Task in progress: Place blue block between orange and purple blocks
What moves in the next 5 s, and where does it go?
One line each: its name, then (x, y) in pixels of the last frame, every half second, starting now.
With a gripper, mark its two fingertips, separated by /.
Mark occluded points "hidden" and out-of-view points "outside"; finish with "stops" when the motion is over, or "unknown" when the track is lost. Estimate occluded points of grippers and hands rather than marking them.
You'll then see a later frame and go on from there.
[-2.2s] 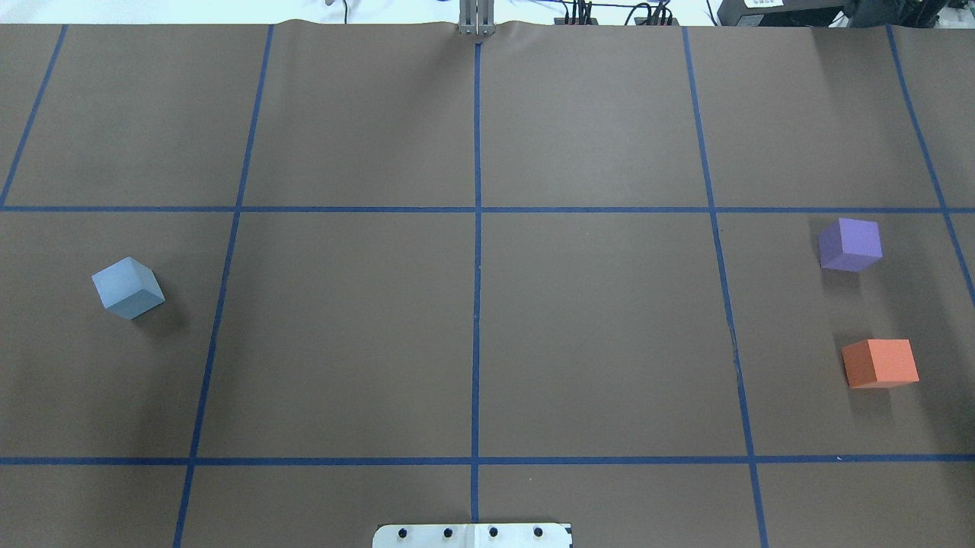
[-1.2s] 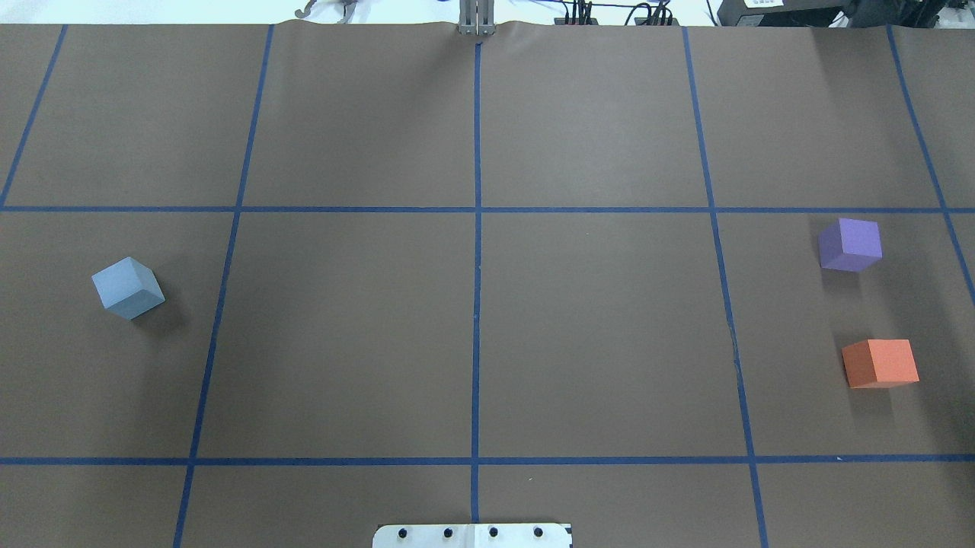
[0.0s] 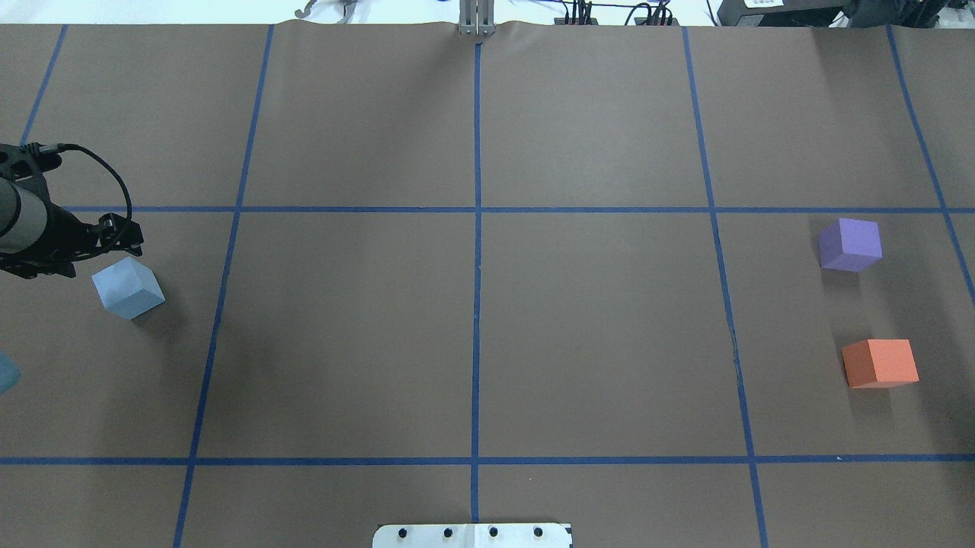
light blue block: (128, 288) (128, 288) (128, 288) (129, 287) (148, 278) (243, 238) (371, 242) (446, 240) (463, 247) (480, 254) (477, 262)
robot's left gripper: (75, 269)/(137, 251) (83, 288)/(144, 271) (92, 300)/(153, 285) (106, 307)/(155, 295) (123, 301)/(159, 292) (226, 250)/(265, 242) (358, 252)/(396, 247) (434, 247)/(469, 242) (465, 260)/(499, 257) (464, 265)/(497, 267) (459, 271)/(498, 273)
robot's right gripper: outside outside outside outside outside outside outside outside (927, 23)/outside (867, 18)/(939, 48) (846, 19)/(918, 50)

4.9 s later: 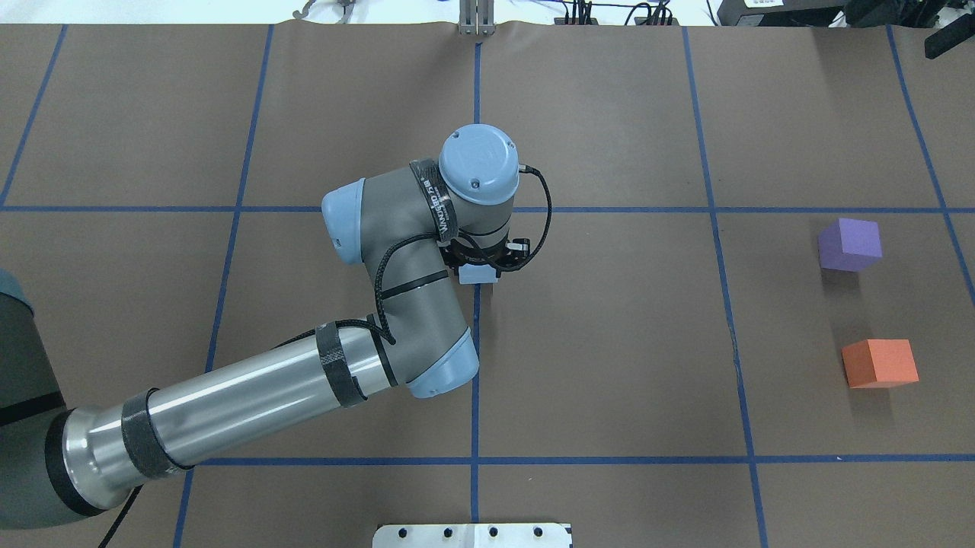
light blue block: (477, 262) (477, 266) (477, 266) (477, 266) (477, 266) (477, 266) (477, 266) (476, 266) (474, 262) (488, 243) (574, 202)
robot's left gripper: (460, 270)/(495, 272) (442, 245)/(500, 247) (365, 182)/(428, 187) (172, 113)/(238, 123) (14, 76)/(83, 93) outside/(33, 94) outside/(33, 96) outside/(34, 97) outside/(29, 107) outside/(26, 110) outside
robot's right gripper: (850, 19)/(922, 50) (784, 25)/(859, 55) (656, 85)/(734, 107) (534, 137)/(609, 152) (425, 193)/(490, 204) (437, 227)/(495, 234) (451, 255)/(507, 259) (450, 277)/(505, 278) (451, 268)/(497, 269) (455, 241)/(490, 244) (547, 198)/(588, 203)

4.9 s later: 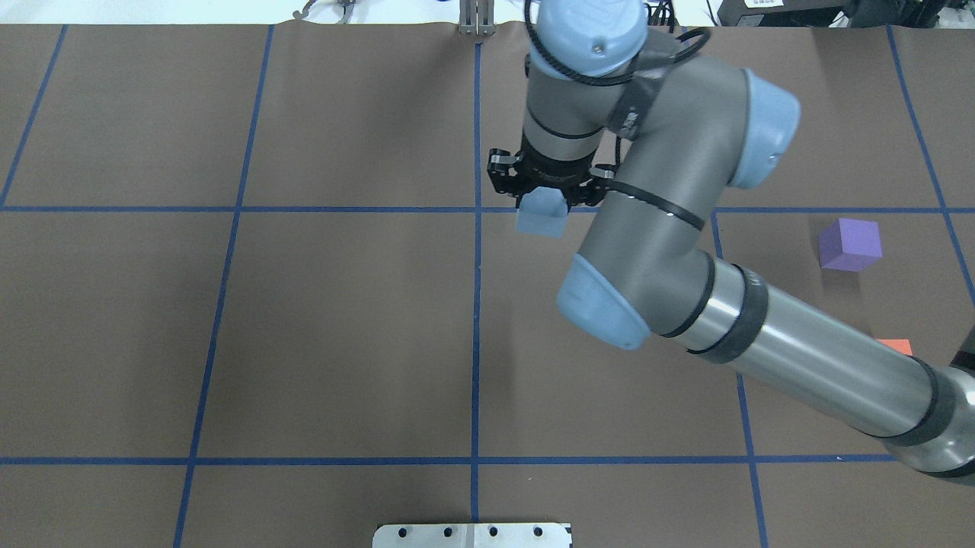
light blue block: (542, 210) (730, 183) (893, 187) (905, 220) (879, 252) (865, 277) (859, 291) stops
robot's right gripper: (520, 204)/(561, 209) (719, 163)/(761, 165) (863, 189)/(903, 183) (885, 218)/(923, 216) (851, 250)/(886, 253) (842, 279)/(876, 280) (834, 291)/(869, 291) (832, 295)/(866, 295) (834, 297)/(868, 296) (832, 287)/(883, 285) (852, 259)/(911, 261)

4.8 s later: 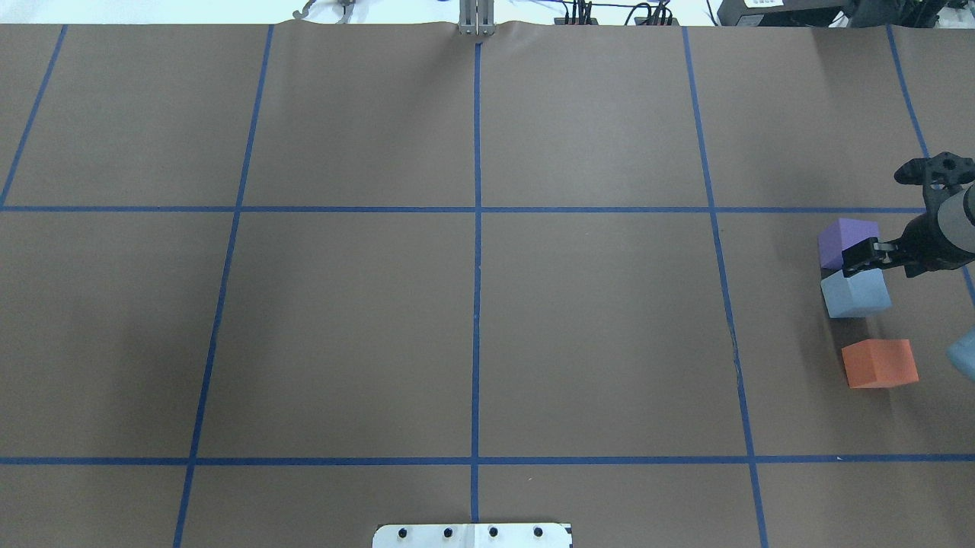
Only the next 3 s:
robot's right gripper: (841, 273)/(899, 272) (902, 244)/(965, 241) outside outside outside outside outside

